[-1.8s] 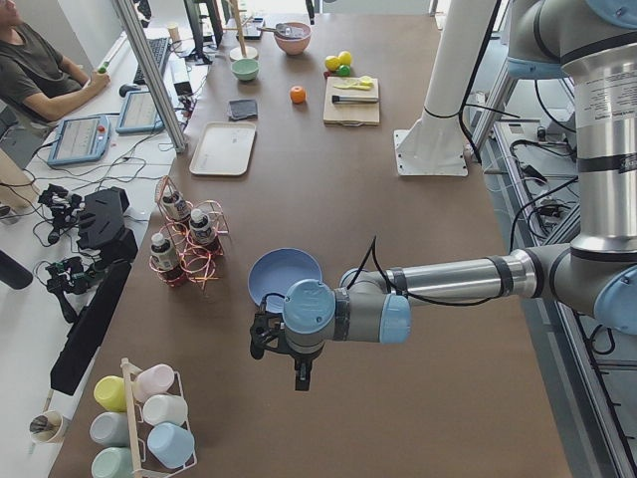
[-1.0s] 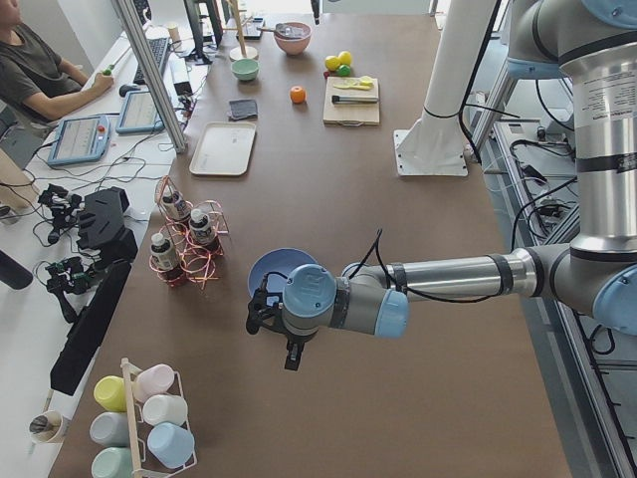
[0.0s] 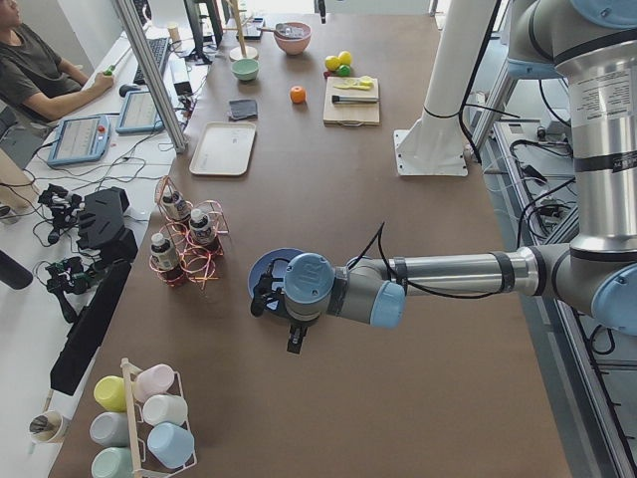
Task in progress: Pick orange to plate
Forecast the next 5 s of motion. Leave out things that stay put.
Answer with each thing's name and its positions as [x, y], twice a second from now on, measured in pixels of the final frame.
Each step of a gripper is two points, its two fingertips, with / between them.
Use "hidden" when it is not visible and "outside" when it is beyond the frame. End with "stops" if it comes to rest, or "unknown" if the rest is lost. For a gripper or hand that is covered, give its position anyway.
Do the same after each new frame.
blue plate: [285, 280] [285, 280] [285, 280] [285, 280] [285, 280] [285, 280] [285, 280] [285, 280] [284, 276] [287, 254] [296, 205]
robot's left gripper: [296, 343]/[306, 307] [297, 337]/[307, 302] [296, 334]/[306, 299] [296, 332]/[305, 297] [278, 326]/[287, 294] [270, 324]/[278, 295] [271, 326]/[279, 300] [275, 325]/[281, 304] [276, 317]/[279, 306] [267, 272]/[267, 270] [274, 201]/[274, 200]
robot's right gripper: [320, 22]/[318, 14] [319, 22]/[317, 14] [318, 21]/[316, 13] [317, 22]/[315, 15] [317, 22]/[315, 16] [316, 23]/[314, 17] [316, 25]/[314, 19] [316, 27]/[314, 21] [316, 27]/[314, 21] [314, 25]/[310, 19] [300, 32]/[298, 26]

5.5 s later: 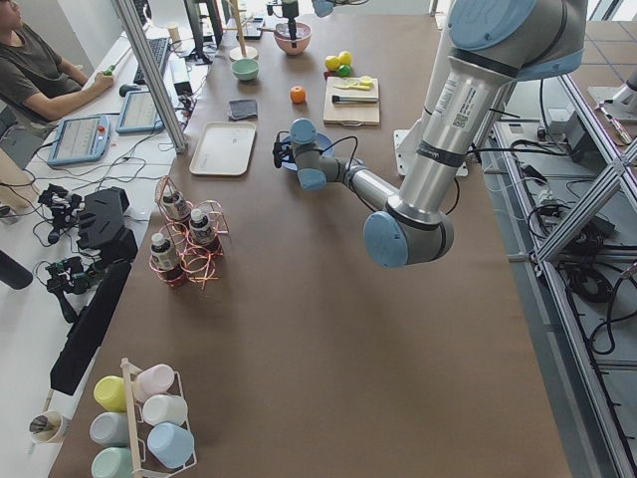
orange: [298, 95] [298, 95] [298, 95] [298, 95] [301, 101] [309, 118] [316, 135] [321, 146] stops
robot's left gripper: [303, 174]/[303, 173] [315, 171]/[315, 170] [316, 173]/[316, 172] [316, 173]/[316, 172] [311, 174]/[311, 158] [294, 184]/[295, 161] [288, 196]/[290, 173] [289, 201]/[291, 177] [289, 201]/[291, 178] [281, 209]/[284, 186] [265, 249]/[269, 222]
robot's right gripper: [291, 47]/[290, 39] [291, 67]/[290, 58] [294, 87]/[294, 77] [294, 96]/[294, 86] [292, 98]/[291, 90] [294, 112]/[296, 104] [313, 139]/[316, 130] [317, 150]/[319, 140] [317, 151]/[319, 140] [309, 132]/[313, 122] [291, 85]/[292, 76]

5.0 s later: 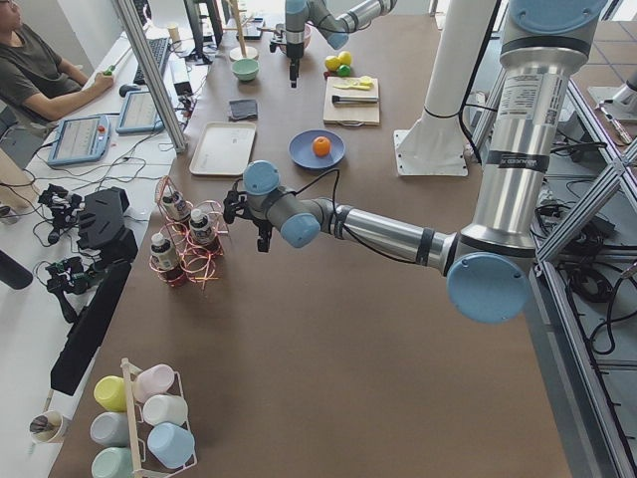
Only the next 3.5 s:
robot's left gripper: [265, 248]/[269, 221] [259, 301]/[267, 269] [270, 337]/[278, 302] [265, 332]/[275, 298] [271, 340]/[281, 306] stops
robot's right gripper: [291, 86]/[293, 76] [296, 43]/[295, 34] [306, 23]/[303, 15] [309, 13]/[306, 5] stops

